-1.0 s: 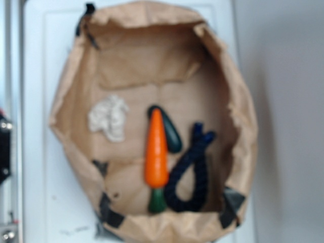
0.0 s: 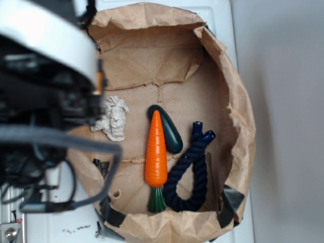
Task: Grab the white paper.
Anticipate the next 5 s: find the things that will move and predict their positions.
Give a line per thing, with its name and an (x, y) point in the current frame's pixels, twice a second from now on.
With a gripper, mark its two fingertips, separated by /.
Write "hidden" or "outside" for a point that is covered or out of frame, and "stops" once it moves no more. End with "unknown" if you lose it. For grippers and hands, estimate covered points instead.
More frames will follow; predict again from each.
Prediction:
crumpled white paper: (109, 118) hidden hidden (109, 118) (109, 118) (109, 118) (109, 118) (109, 118) (109, 118) (106, 120) (103, 121)
black robot gripper: (51, 170)/(53, 71) (99, 156)/(103, 71) (111, 143)/(116, 70) (113, 136)/(120, 70) (104, 142)/(115, 81) (96, 147)/(107, 87) (103, 147)/(113, 87) (111, 147)/(120, 86) (118, 147)/(127, 86) (112, 146)/(120, 92) (109, 145)/(116, 96)

